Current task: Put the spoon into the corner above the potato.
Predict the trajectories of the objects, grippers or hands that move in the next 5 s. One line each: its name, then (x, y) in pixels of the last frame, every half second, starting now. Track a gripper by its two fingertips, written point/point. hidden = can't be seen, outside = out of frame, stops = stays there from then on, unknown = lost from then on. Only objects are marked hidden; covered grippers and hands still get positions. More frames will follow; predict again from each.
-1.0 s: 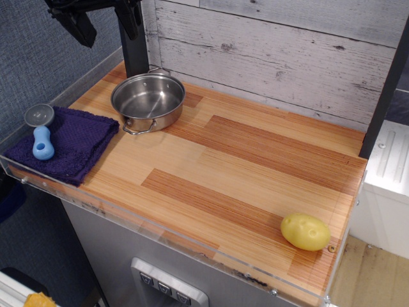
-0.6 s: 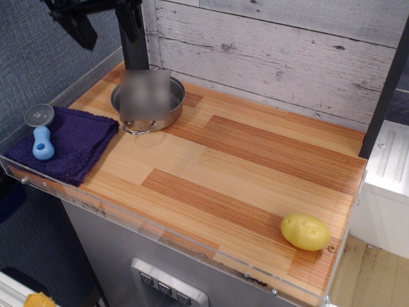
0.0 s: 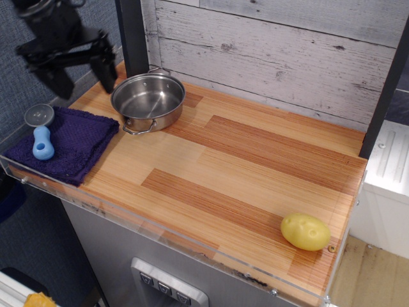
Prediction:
grey spoon with blue handle: (41, 131) (41, 131) (41, 131) (38, 131) (35, 133) (65, 97) (141, 82) (212, 73) (262, 91) (290, 127) (301, 136)
black robot gripper: (66, 98)/(110, 91) (41, 124)/(86, 124) (20, 142)/(66, 141) (21, 153)/(54, 150) (26, 154)/(50, 153) (57, 120)/(82, 116) (132, 103)/(156, 102) (200, 93)/(224, 95) (244, 109)/(266, 115) (269, 142)/(290, 150) (276, 152)/(303, 163)

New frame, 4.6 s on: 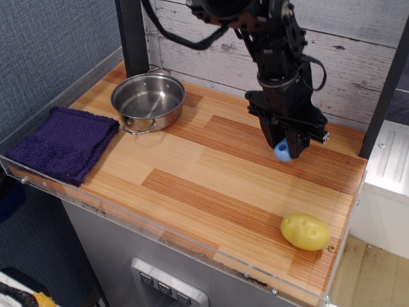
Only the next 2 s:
grey spoon with blue handle: (295, 134) (303, 137) (307, 139) stops
black robot gripper: (274, 148)/(295, 157) (276, 152)/(305, 165) (271, 151)/(305, 166) (262, 106)/(302, 119) (247, 52)/(294, 62)

